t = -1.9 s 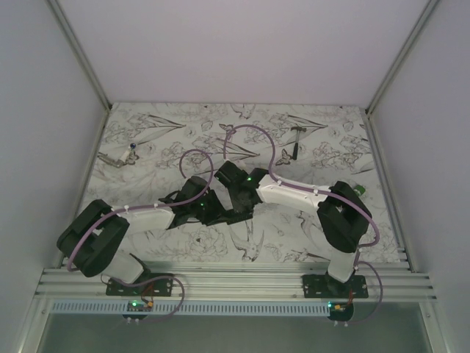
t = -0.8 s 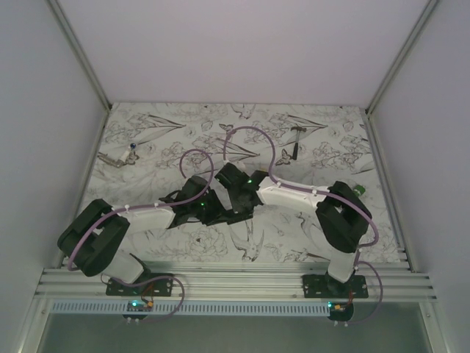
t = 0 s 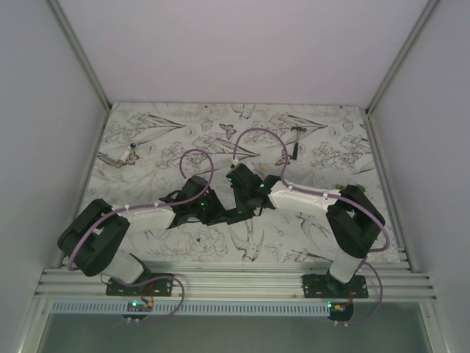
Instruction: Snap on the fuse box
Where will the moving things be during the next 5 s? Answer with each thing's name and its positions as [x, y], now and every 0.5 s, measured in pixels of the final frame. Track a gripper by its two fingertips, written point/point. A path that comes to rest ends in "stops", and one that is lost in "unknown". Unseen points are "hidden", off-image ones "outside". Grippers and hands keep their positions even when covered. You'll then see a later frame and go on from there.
black fuse box: [239, 215] [239, 214] [239, 213] [239, 213] [239, 213] [239, 213] [237, 216] [232, 216] [228, 216] stops
robot's left gripper: [225, 219]/[230, 217] [226, 219]/[230, 217] [226, 218]/[230, 216] [226, 217]/[230, 215] [226, 217]/[230, 215] [226, 217]/[229, 215] [222, 219]/[226, 217] [211, 213]/[221, 210] [226, 209]/[233, 209] stops
robot's right gripper: [242, 210]/[242, 210] [242, 211]/[242, 211] [242, 210]/[242, 210] [243, 209]/[243, 209] [242, 209]/[242, 209] [241, 209]/[241, 209] [238, 215]/[246, 212] [253, 206]/[265, 205] [246, 215]/[252, 215] [234, 227]/[238, 227] [246, 219]/[250, 219]

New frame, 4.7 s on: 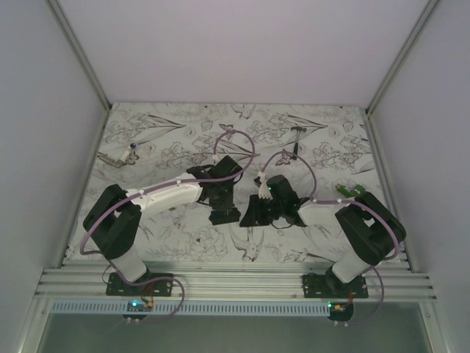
robot's right gripper: [241, 225]/[245, 224] [245, 220]/[250, 220] [245, 219]/[250, 219] [245, 219]/[250, 219] [245, 219]/[250, 219] [245, 219]/[250, 219] [245, 219]/[249, 219] [245, 218]/[248, 218] [240, 214]/[244, 215] [236, 214]/[239, 215] [235, 215]/[237, 215]

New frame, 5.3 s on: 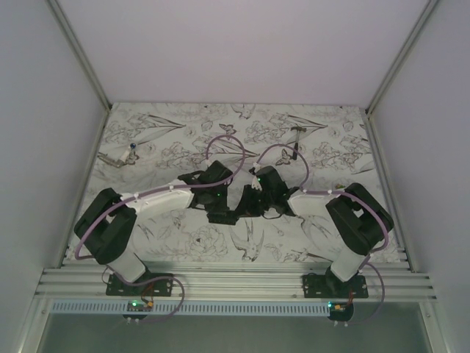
robot's left gripper: [225, 215]/[225, 215] [225, 215]/[225, 215] [224, 214]/[225, 214] [215, 217]/[223, 218] [223, 212]/[227, 213] [220, 215]/[224, 216] [223, 213]/[226, 213] [224, 215]/[225, 215] stops

